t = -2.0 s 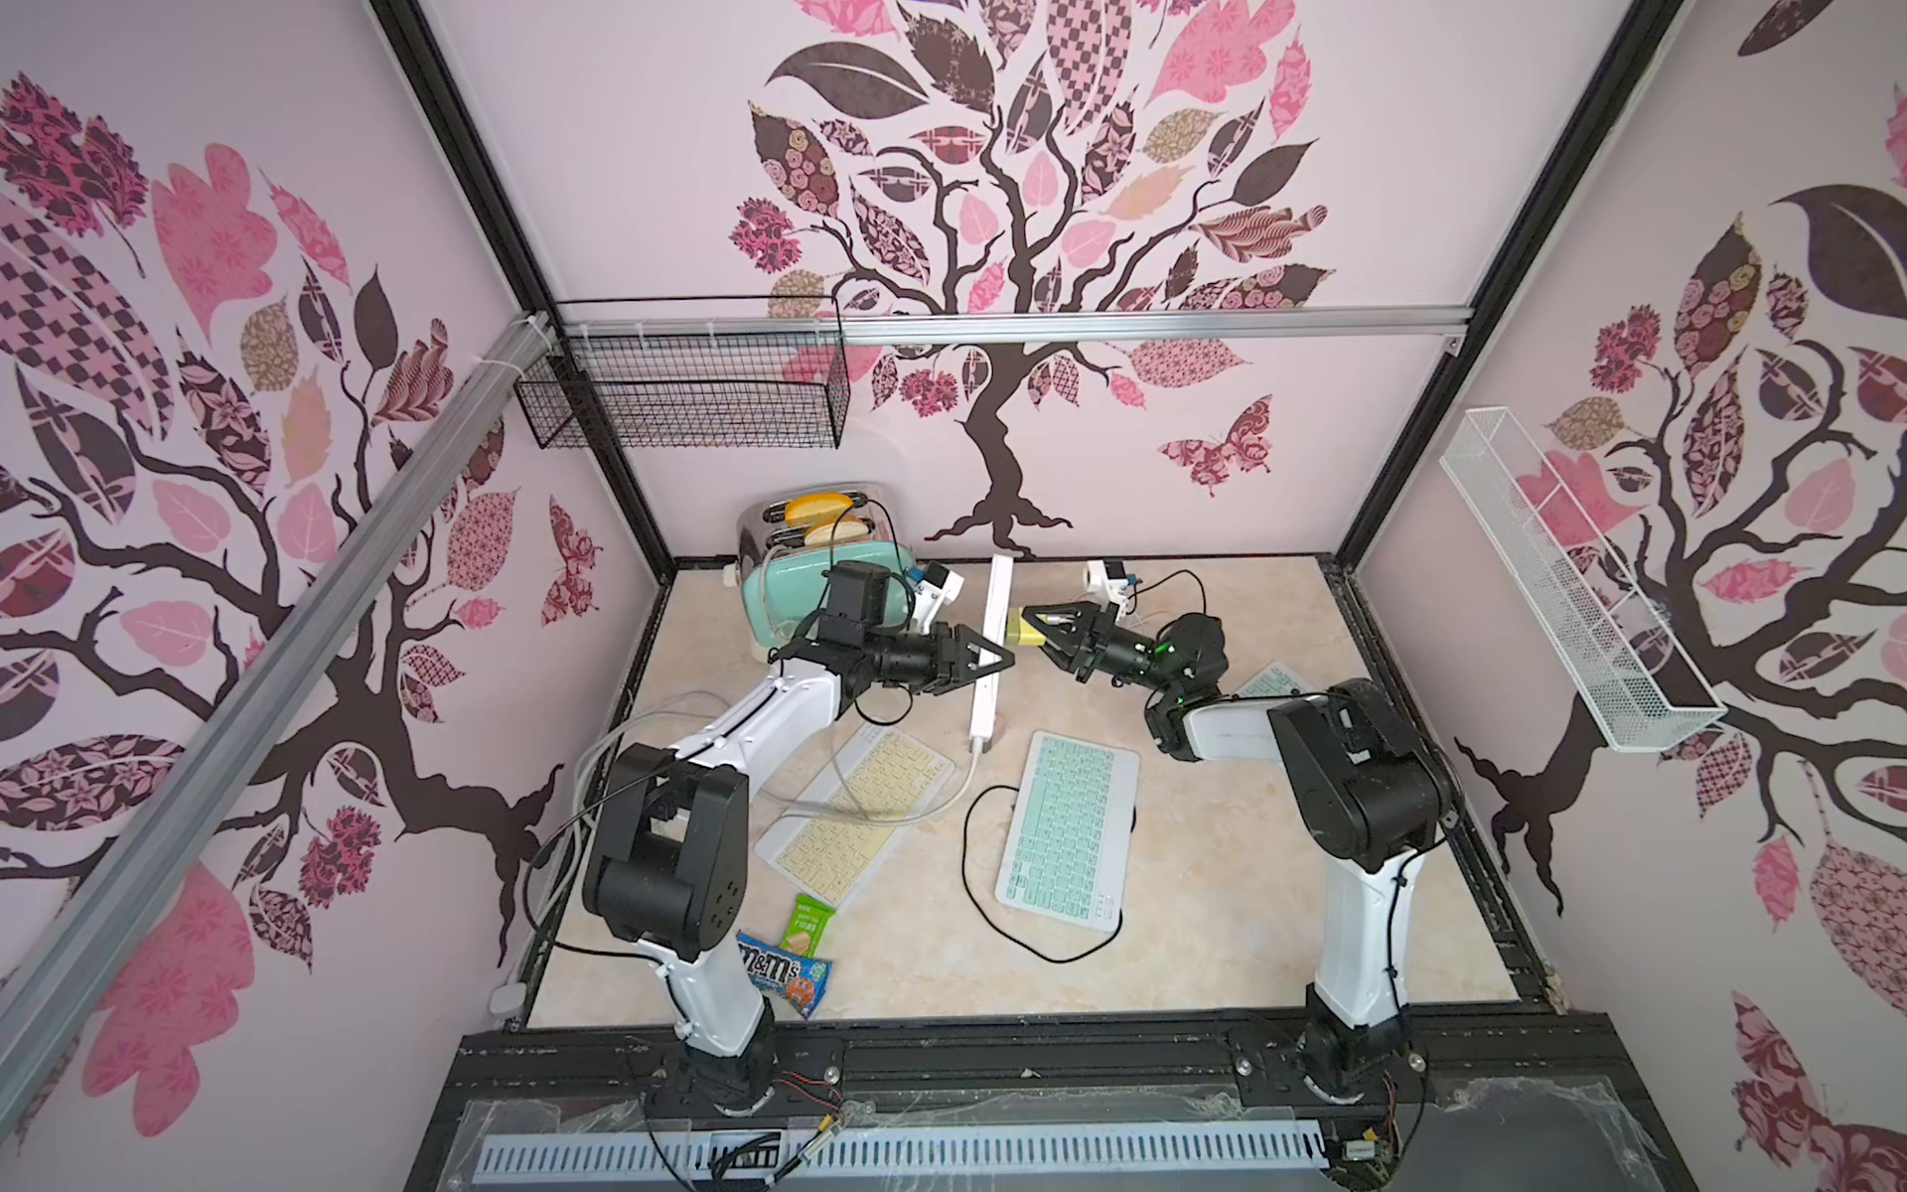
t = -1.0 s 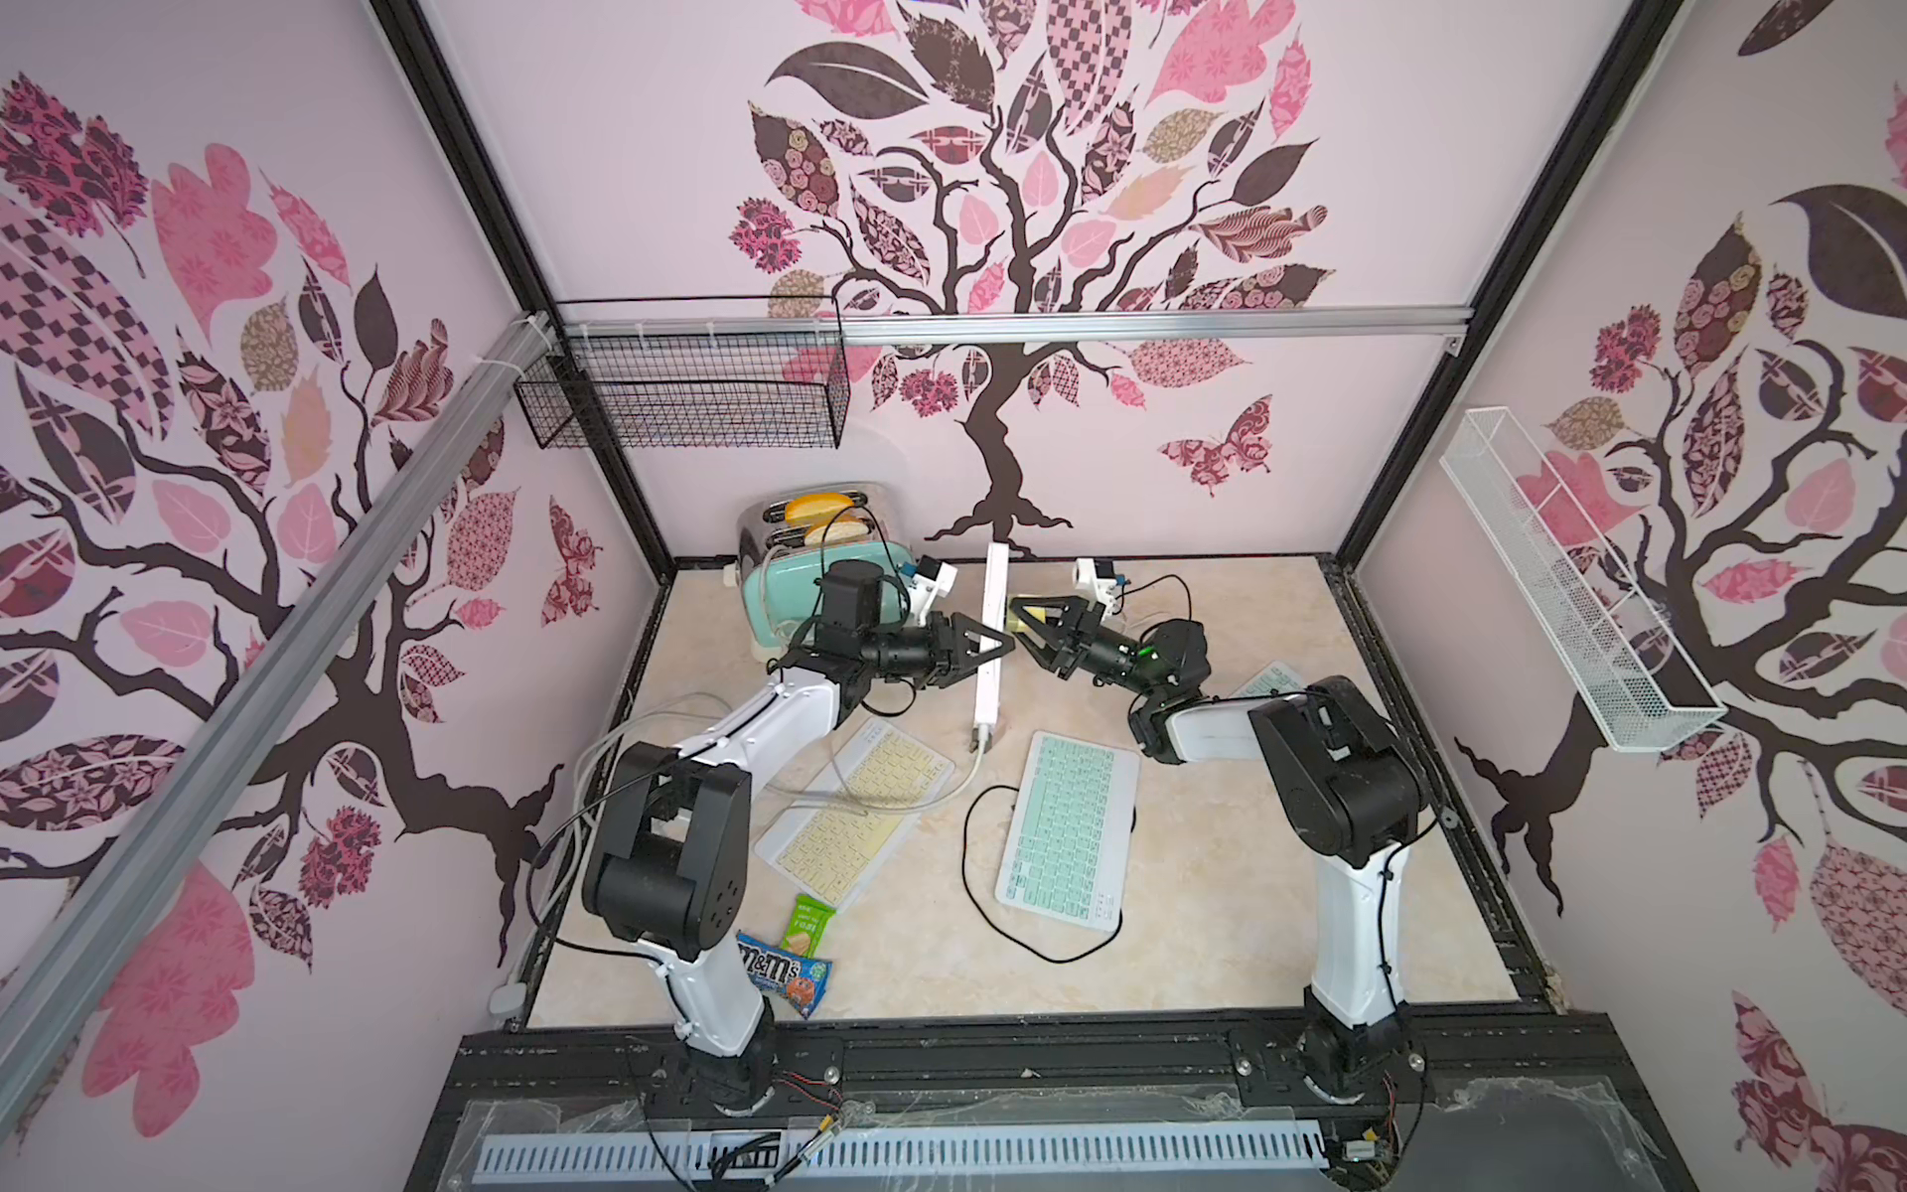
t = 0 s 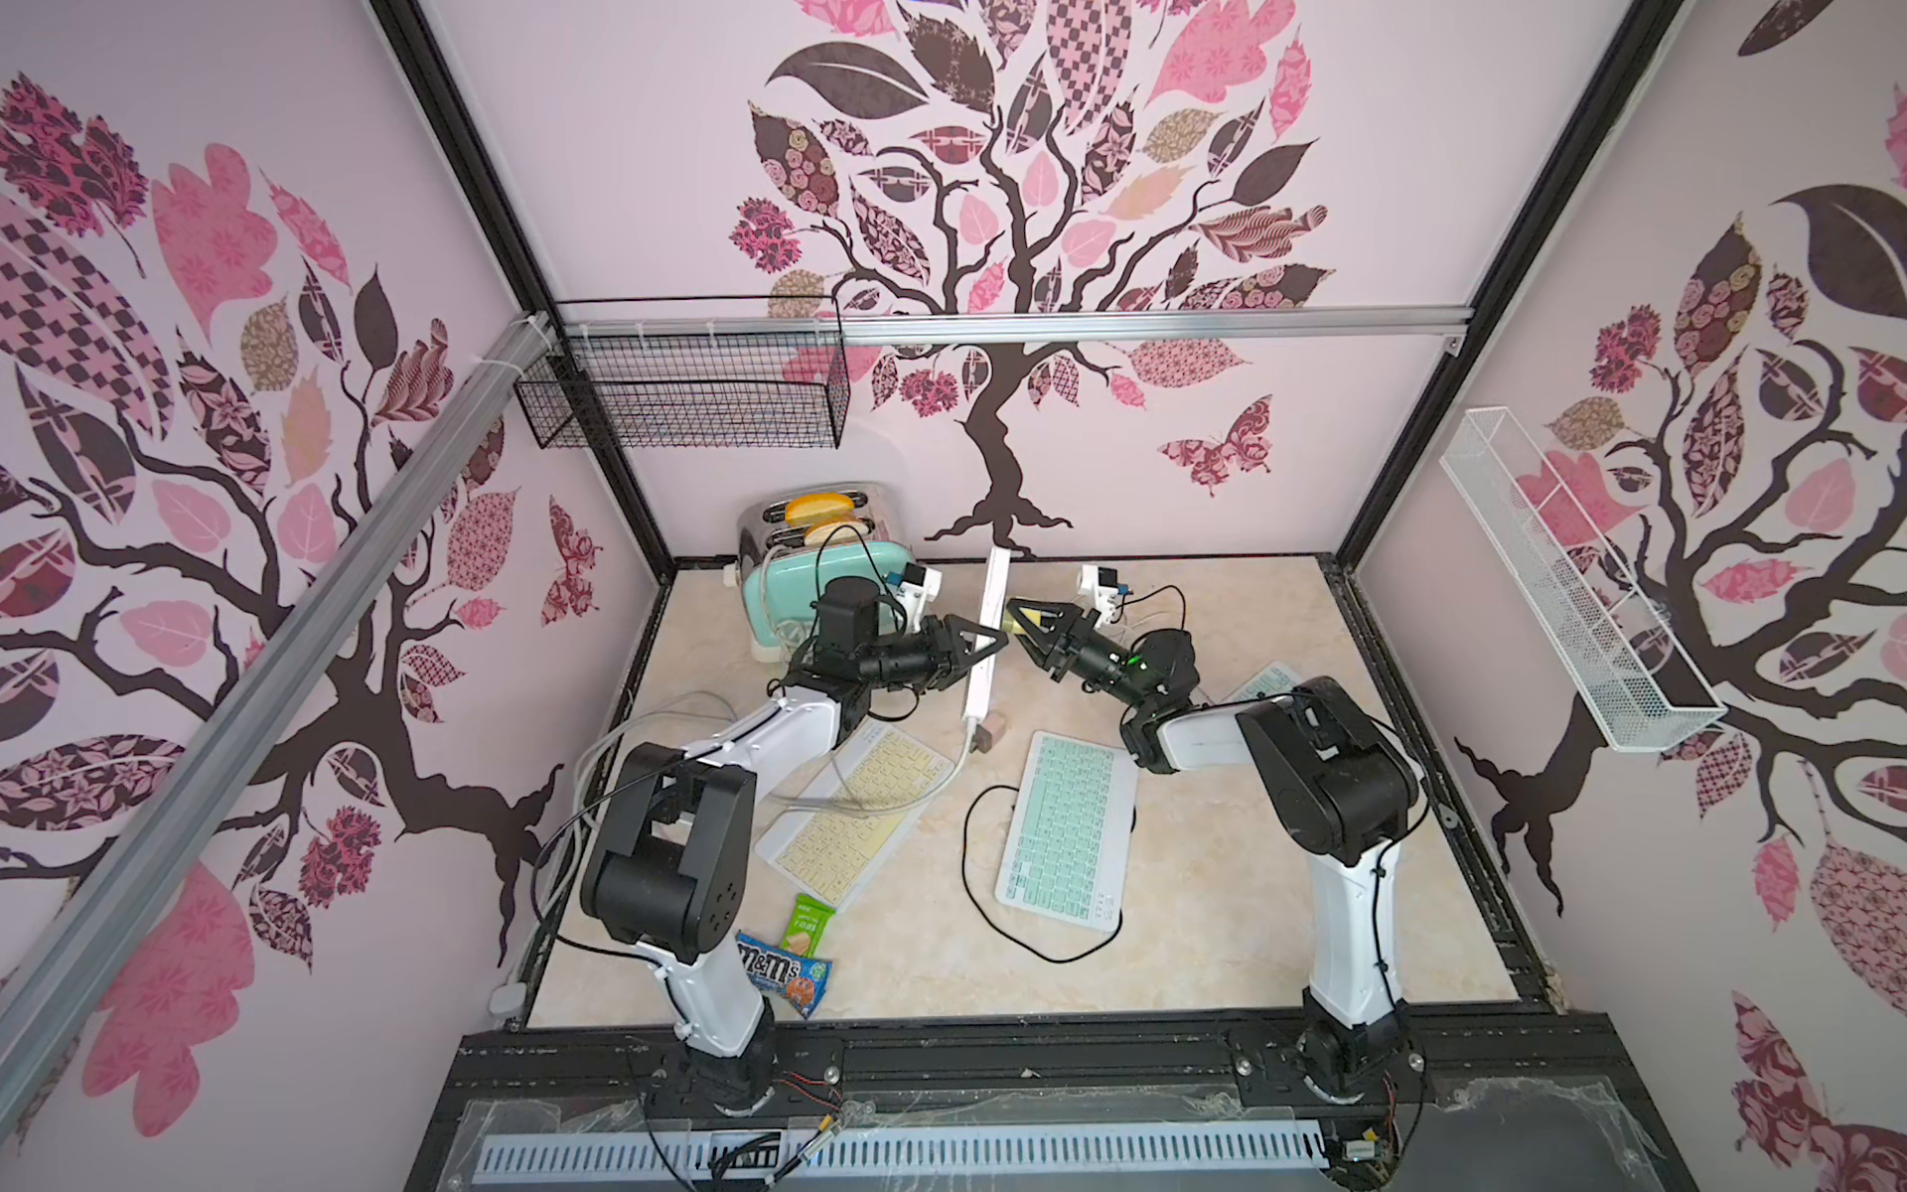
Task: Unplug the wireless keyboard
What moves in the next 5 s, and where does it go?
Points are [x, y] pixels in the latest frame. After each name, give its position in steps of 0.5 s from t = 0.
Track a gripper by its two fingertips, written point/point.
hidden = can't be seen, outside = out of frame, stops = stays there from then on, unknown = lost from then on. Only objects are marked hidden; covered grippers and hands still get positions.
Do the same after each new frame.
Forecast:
white power strip: [989, 635] [982, 624] [977, 614] [978, 616] [983, 620] [951, 610] [920, 600] [888, 590] [941, 574] [975, 647] [977, 673]
yellow charger plug: [1022, 620] [1019, 612] [1016, 602] [1016, 603] [1022, 605] [1054, 600] [1086, 595] [1117, 590] [1114, 617] [1123, 647] [1119, 673]
thin white charging cable: [1144, 629] [1144, 625] [1144, 623] [1145, 624] [1147, 626] [1164, 630] [1181, 634] [1198, 638] stops
robot's left gripper: [991, 649]/[1003, 637] [985, 636]/[996, 623] [981, 626]/[988, 611] [976, 624]/[983, 609] [984, 630]/[992, 615] [984, 635]/[991, 621] [977, 638]/[985, 624] [898, 606]/[903, 590] [949, 573]/[964, 562] [959, 664]/[980, 661] [966, 679]/[985, 675]
robot's right gripper: [1011, 602]/[1008, 610] [1009, 593]/[1005, 601] [1008, 586]/[1004, 592] [1005, 584]/[1001, 590] [1015, 587]/[1011, 593] [1018, 591]/[1014, 598] [1012, 595]/[1009, 601] [1107, 575]/[1104, 583] [1114, 600]/[1113, 609] [1112, 635]/[1117, 642] [1107, 660]/[1112, 668]

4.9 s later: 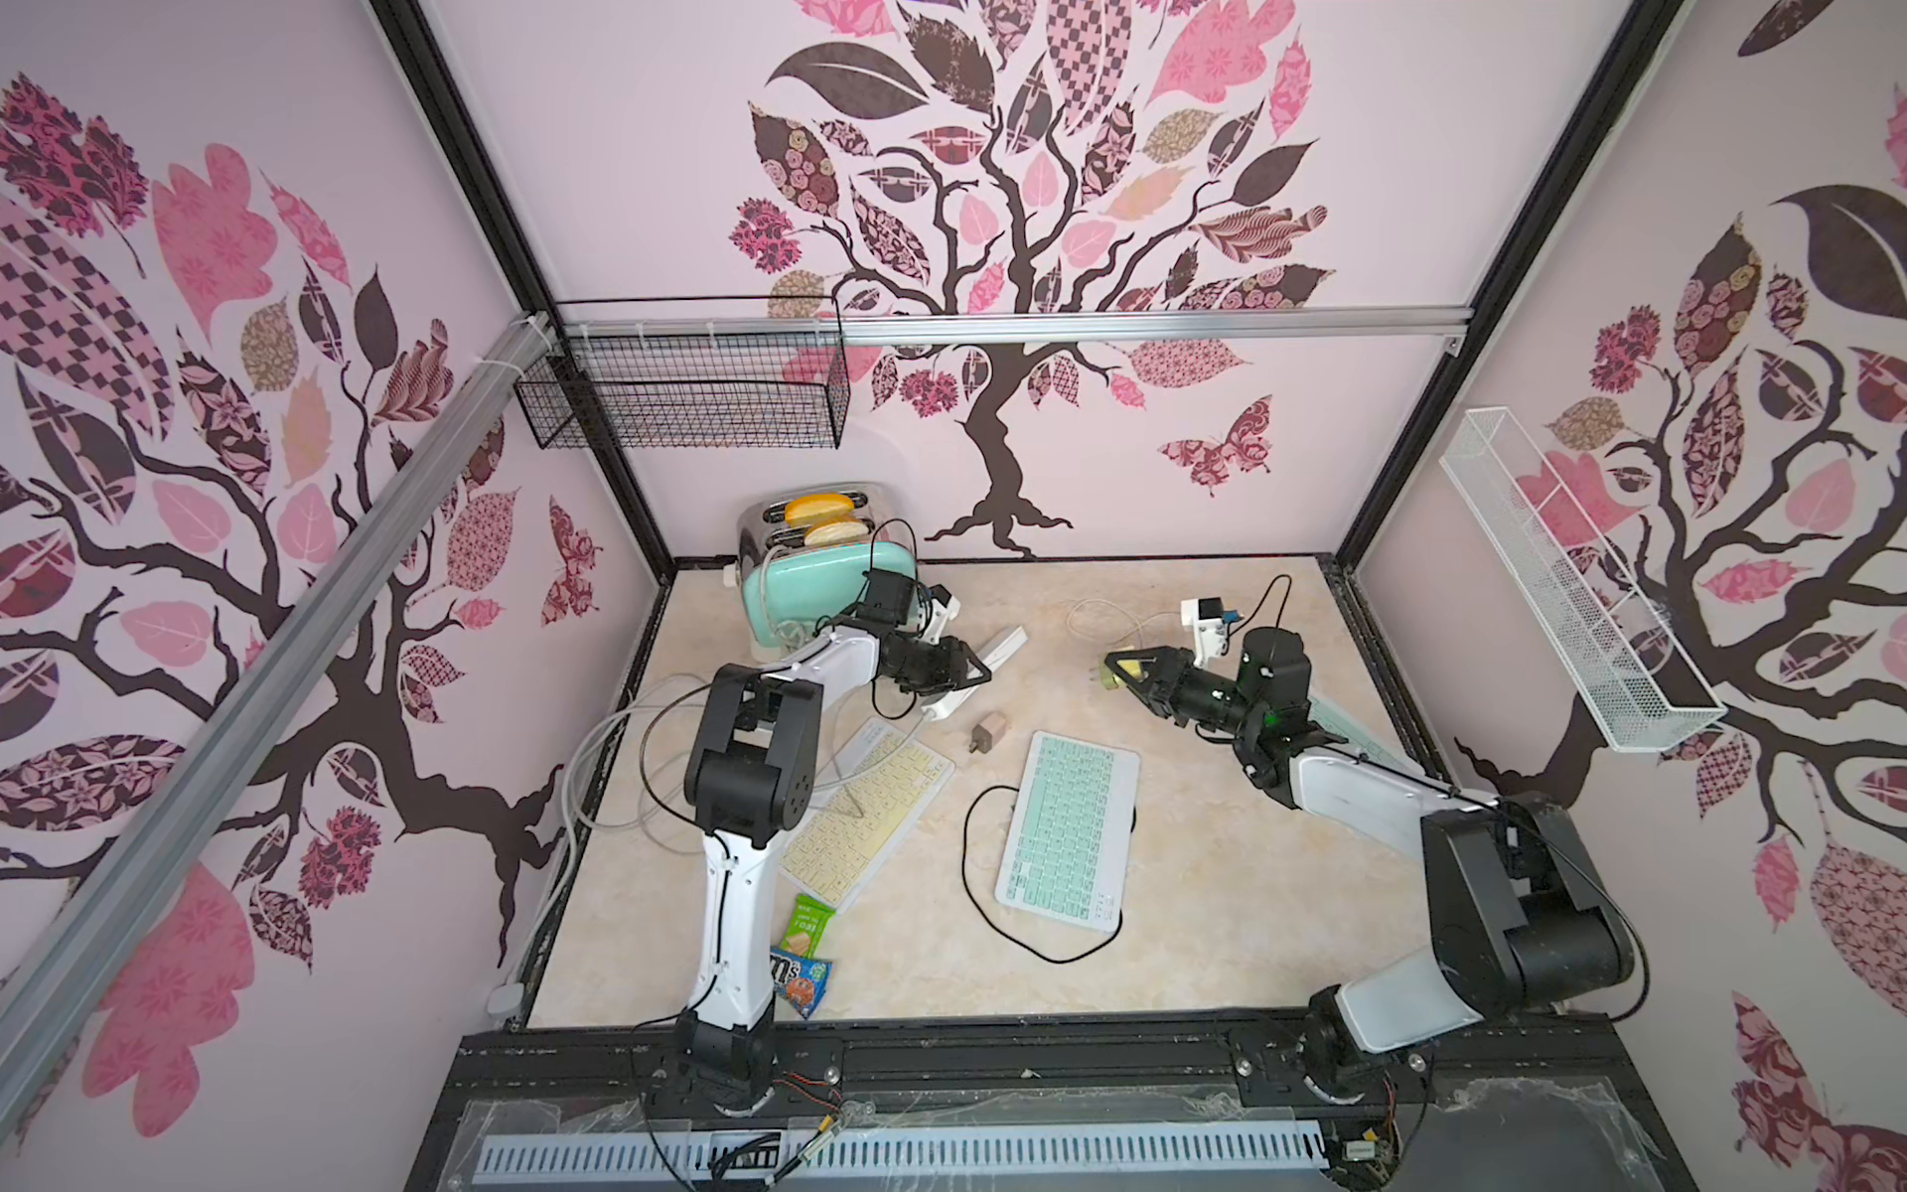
yellow charger plug: [1120, 670] [1113, 683] [1106, 696] [1089, 714] [1039, 752] [1007, 782] [998, 797] [1007, 793] [1010, 793] [1009, 782] [1004, 730]
thin white charging cable: [1192, 647] [1188, 648] [1183, 649] [1175, 649] [1154, 645] [1146, 638] [1141, 638] [1141, 641] stops
robot's left gripper: [964, 677]/[984, 673] [964, 660]/[984, 657] [955, 657]/[983, 653] [962, 656]/[989, 662] [943, 720]/[972, 729] [921, 738]/[953, 746] [930, 749]/[967, 764] [980, 782]/[1014, 814] [984, 787]/[1011, 817] [990, 790]/[1009, 812] [992, 735]/[1013, 757]
robot's right gripper: [1108, 658]/[1113, 666] [1103, 673]/[1109, 681] [1098, 687]/[1104, 695] [1081, 697]/[1088, 705] [1027, 756]/[1037, 762] [985, 778]/[995, 782] [978, 768]/[1014, 782] [1034, 714]/[1071, 734] [1066, 723]/[1102, 745] [1075, 723]/[1109, 745] [1078, 698]/[1094, 714]

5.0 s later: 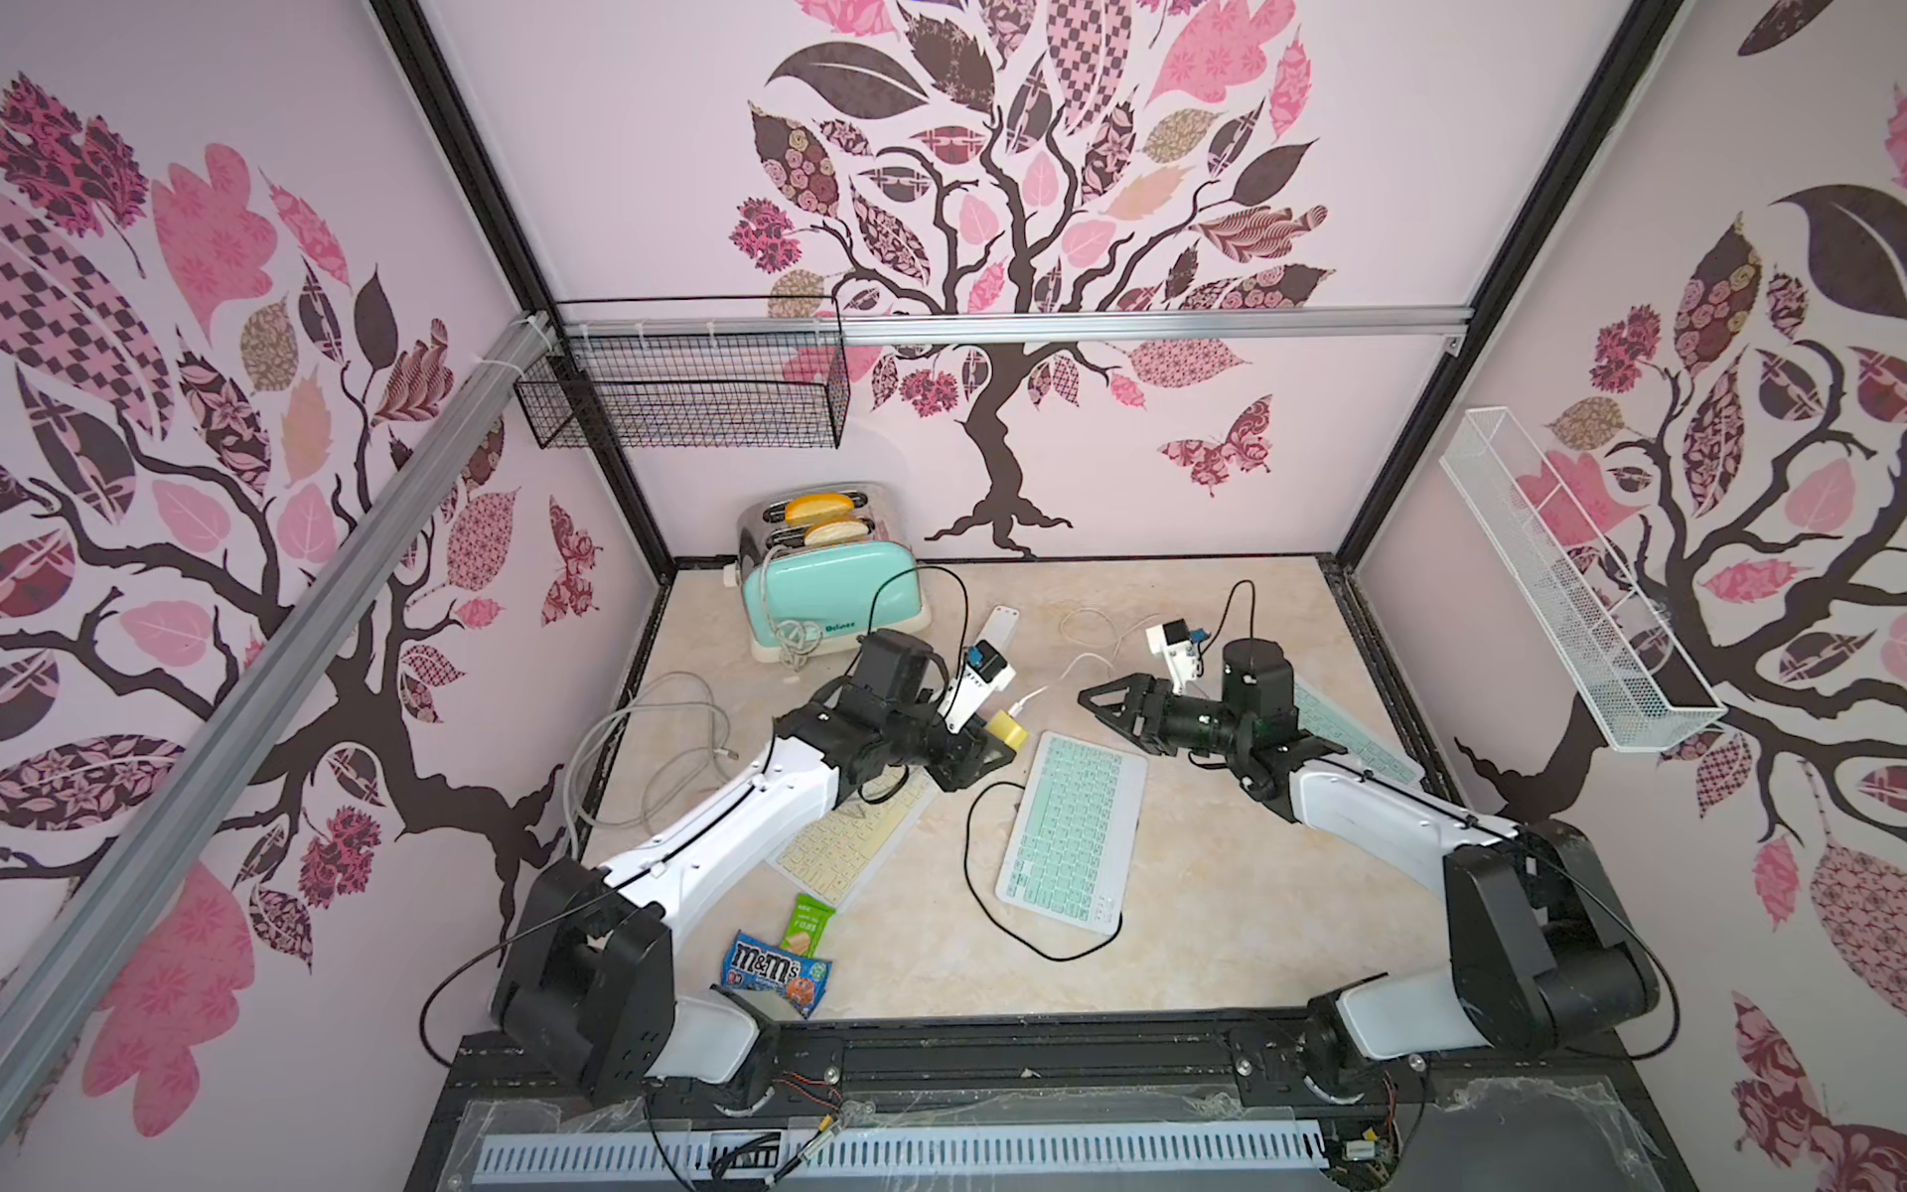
robot's right gripper: [1078, 698]/[1094, 714] [1027, 708]/[1029, 709] [1040, 717]/[1042, 716] [1022, 699]/[1019, 697] [1012, 708]/[1010, 707] [1007, 704]/[1007, 704] [1010, 703]/[1010, 703] [1005, 705]/[1006, 706] [1003, 700]/[1004, 702] [1047, 653]/[1048, 654] [1094, 626]/[1096, 628]

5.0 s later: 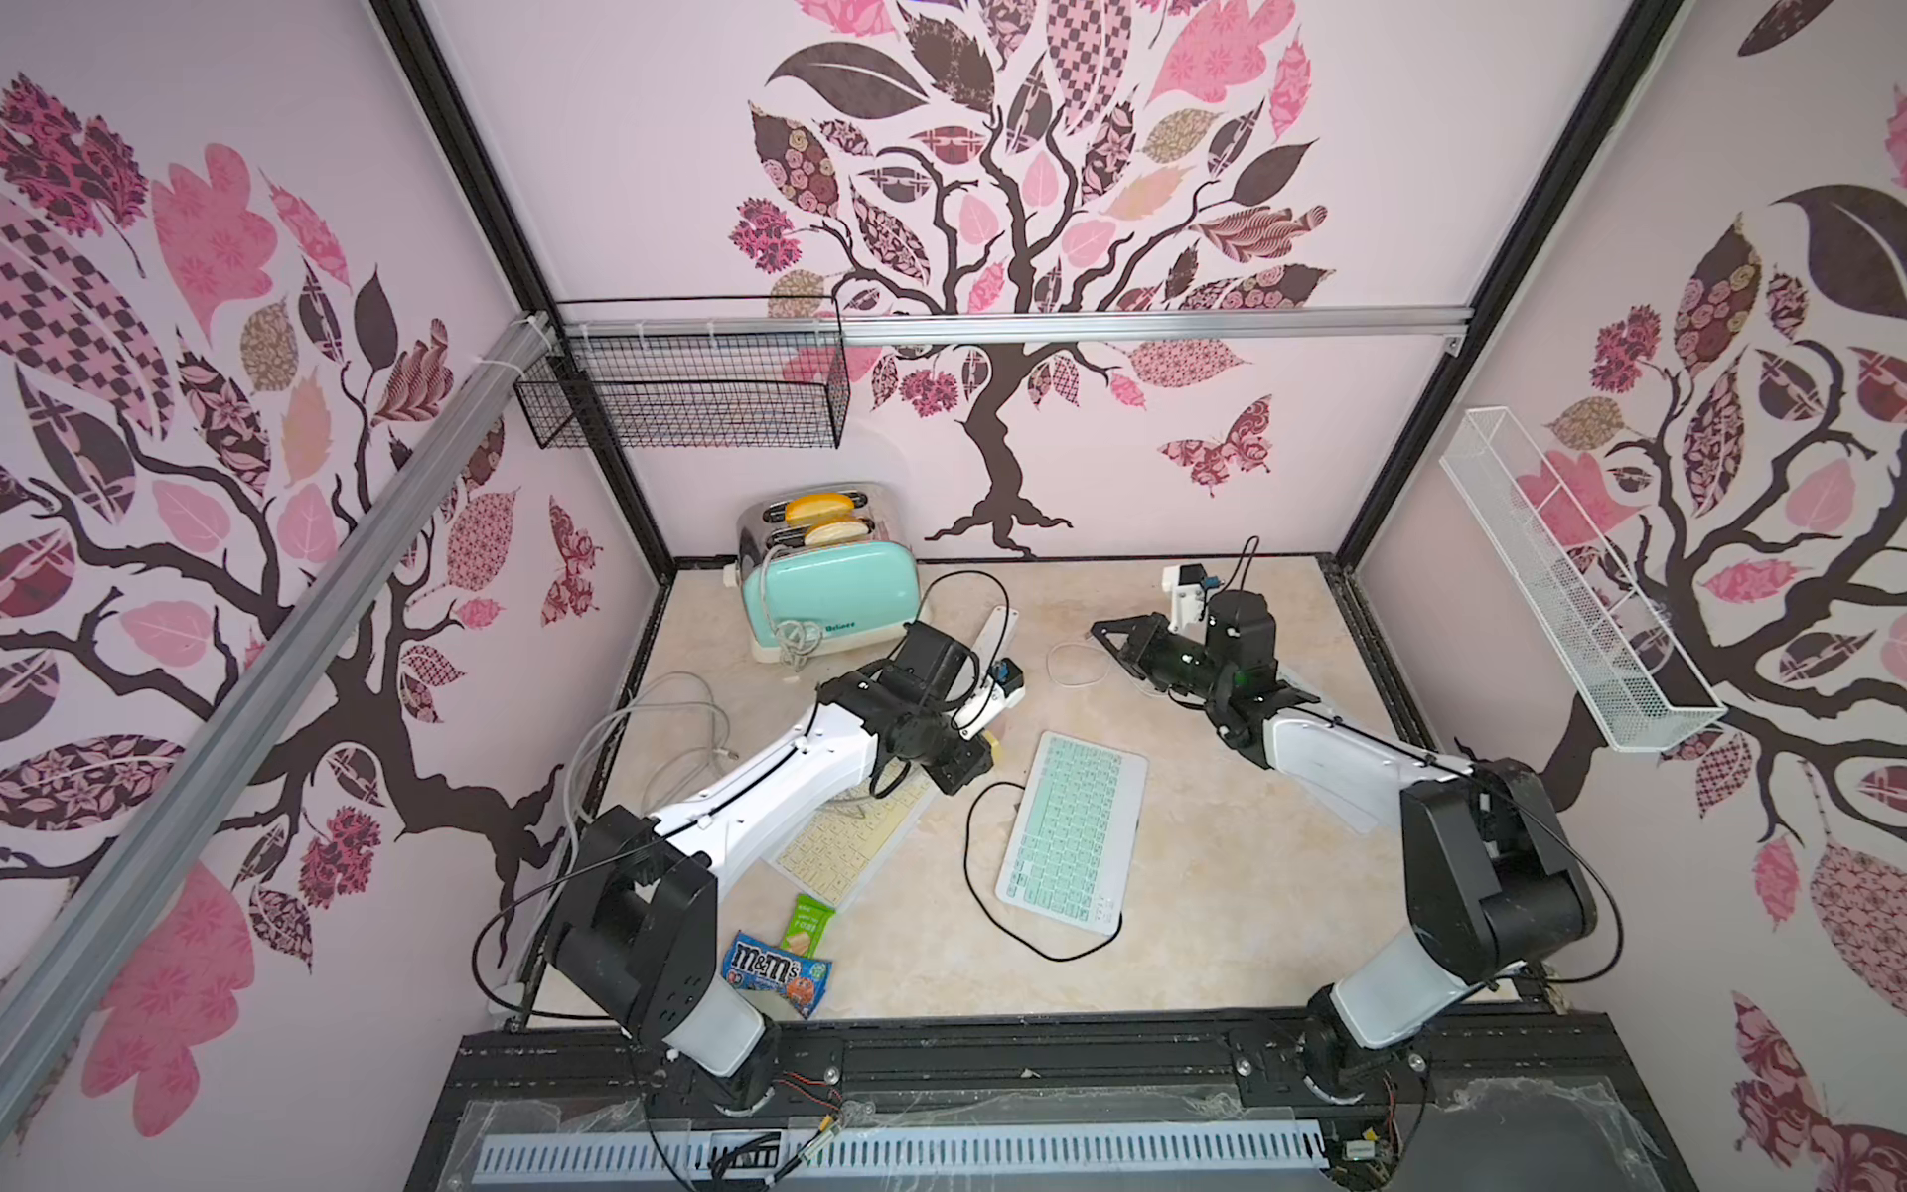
thin white charging cable: [1120, 662] [1123, 662] [1129, 656] [1137, 656] [1146, 656] [1152, 663] [1160, 679] [1169, 690] stops
robot's left gripper: [974, 750]/[987, 766] [989, 705]/[1003, 718] [995, 683]/[1008, 694] [1021, 670]/[1035, 681] [1027, 663]/[1053, 684] [1031, 641]/[1060, 662] [1037, 708]/[1066, 729] [1085, 744]/[1111, 774] [1133, 791]/[1152, 826] [1150, 783]/[1156, 792] [1099, 700]/[1105, 704]
robot's right gripper: [1094, 626]/[1096, 628] [1118, 667]/[1120, 668] [1123, 709]/[1125, 710] [1130, 733]/[1132, 734] [1146, 738]/[1148, 740] [1142, 768]/[1144, 769] [1129, 805]/[1139, 811] [1153, 792]/[1194, 815] [1211, 769]/[1247, 805] [1232, 716]/[1274, 757] [1220, 683]/[1262, 700]

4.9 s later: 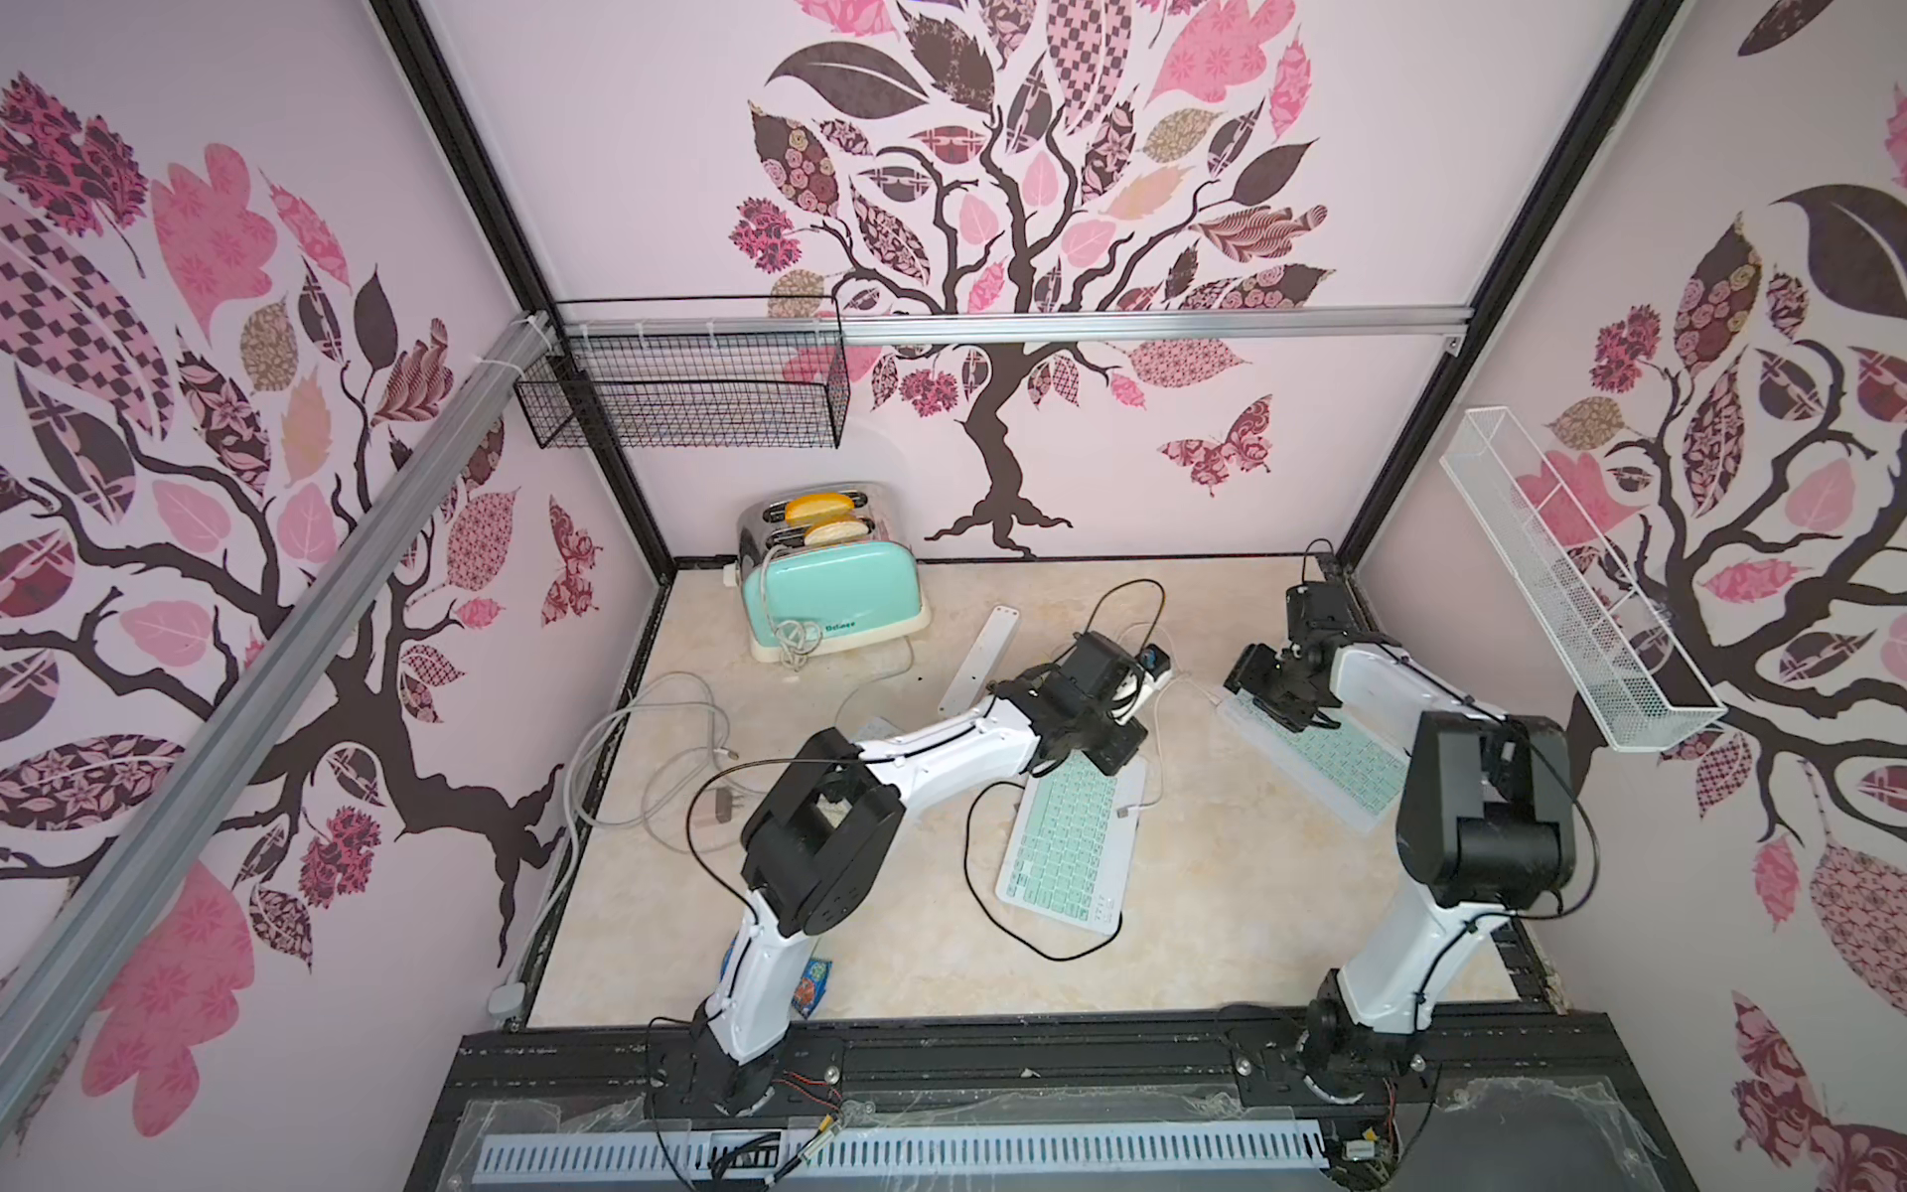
mint green keyboard: [1323, 748] [1320, 748] [1309, 743] [1301, 738] [1298, 735] [1295, 732] [1289, 724] [1280, 715] [1276, 710] [1256, 701] [1190, 703]
thin white charging cable: [1171, 691] [1159, 694] [1156, 693] [1152, 691] [1147, 689] [1143, 686] [1138, 684] [1132, 682] [1145, 685] [1165, 693] [1148, 700]
robot's left gripper: [1127, 730]/[1132, 734] [1036, 696]/[1046, 702] [1001, 711]/[1012, 719] [993, 718]/[1005, 726] [991, 717]/[1004, 725] [994, 716]/[1007, 723] [995, 724]/[1008, 732] [995, 724]/[1009, 731] [1021, 730]/[1042, 742] [1108, 729]/[1134, 751] [1135, 682]/[1163, 705]
robot's right gripper: [1229, 685]/[1268, 712] [1199, 717]/[1234, 714] [1187, 719]/[1218, 704] [1177, 704]/[1204, 689] [1186, 688]/[1189, 687] [1180, 679]/[1181, 678] [1167, 684]/[1186, 676] [1152, 672]/[1166, 667] [1176, 651]/[1177, 651] [1186, 591]/[1188, 592] [1133, 606]/[1135, 607]

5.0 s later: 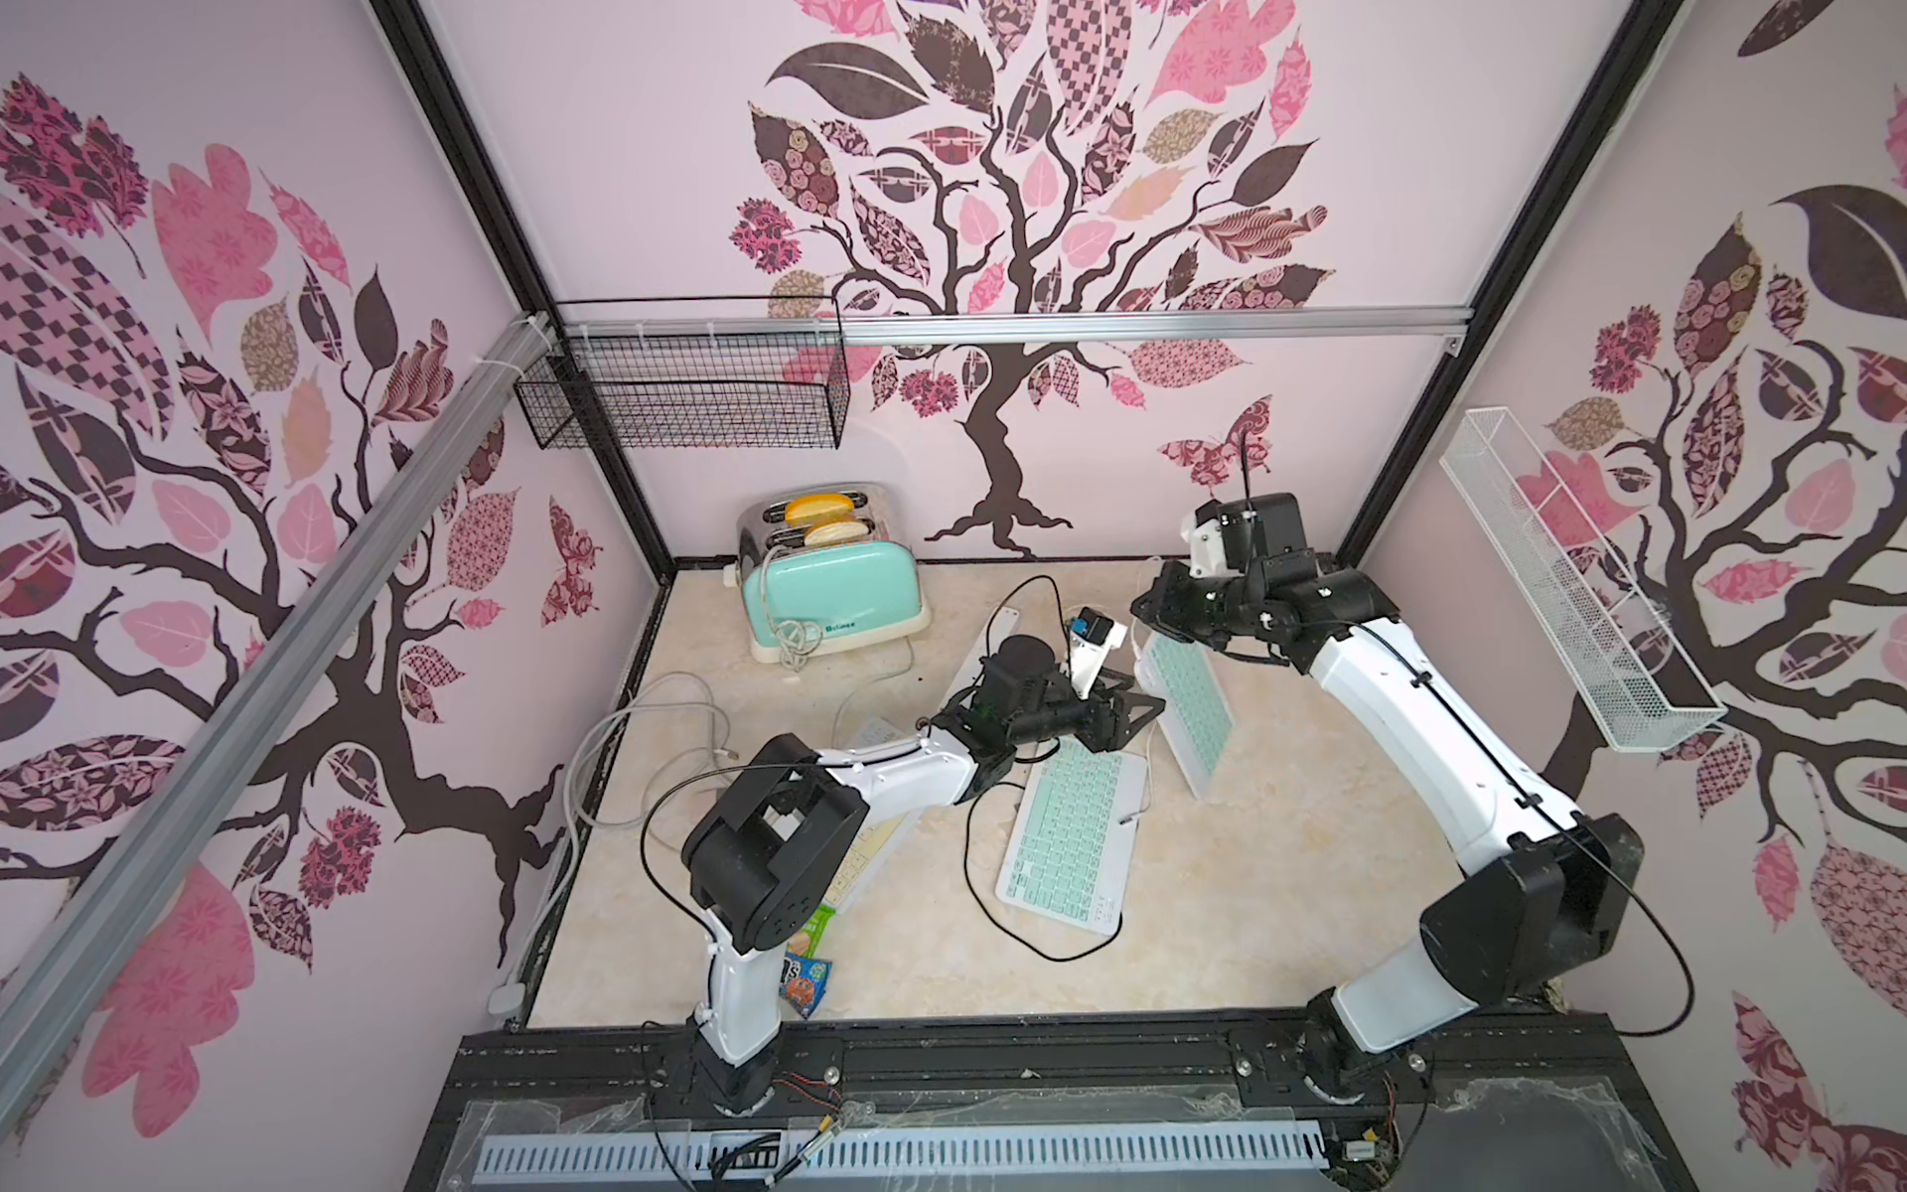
mint green keyboard: [1186, 703] [1171, 703] [1174, 709] [1121, 704] [1093, 757] [1085, 766] [1079, 775] [1074, 773] [1073, 766] [1077, 755] [1082, 748]
thin white charging cable: [1147, 700] [1144, 700] [1135, 700] [1124, 690] [1117, 715] stops
robot's left gripper: [1132, 681]/[1162, 703] [1129, 680]/[1149, 691] [1135, 687]/[1138, 689] [1075, 670]/[1077, 673] [1052, 723]/[1053, 725] [1045, 730]/[1046, 733] [1041, 739]/[1042, 742] [1035, 741]/[1036, 744] [1033, 733]/[1034, 736] stops
robot's right gripper: [1133, 605]/[1135, 606] [1131, 596]/[1132, 597] [1140, 586]/[1157, 592] [1155, 577]/[1164, 572] [1076, 661]/[1075, 645] [1060, 674]/[1060, 664] [1049, 676]/[1049, 673] [1044, 676]/[1044, 675] [1043, 662]/[1043, 661] [1044, 650]/[1044, 649] [1048, 642]/[1049, 642]

